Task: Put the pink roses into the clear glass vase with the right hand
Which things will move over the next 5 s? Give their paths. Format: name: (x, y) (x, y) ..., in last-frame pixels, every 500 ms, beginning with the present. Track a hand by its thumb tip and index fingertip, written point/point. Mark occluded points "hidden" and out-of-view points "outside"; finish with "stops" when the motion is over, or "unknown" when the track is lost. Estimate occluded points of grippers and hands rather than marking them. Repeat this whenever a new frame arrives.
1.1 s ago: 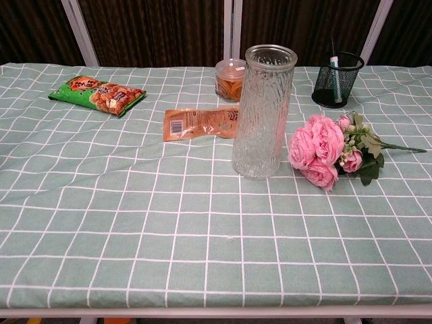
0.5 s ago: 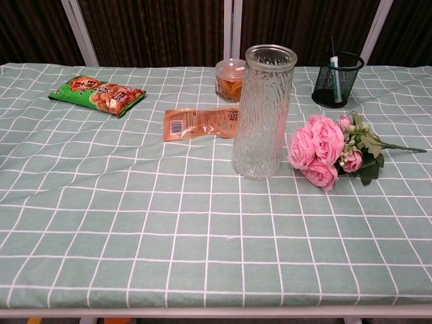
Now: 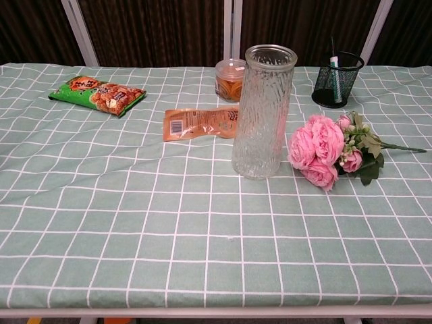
pink rose bouquet: (343, 150) (343, 150) (343, 150) (345, 152) (360, 120) (391, 34) hidden (294, 3) (286, 12) (270, 30) (261, 36)
right robot hand: outside (400, 164)/(360, 88) (360, 170)/(324, 105) (342, 173)/(315, 120) (359, 136)/(340, 93) (387, 46)/(375, 3) outside outside outside outside (264, 27)/(262, 5)

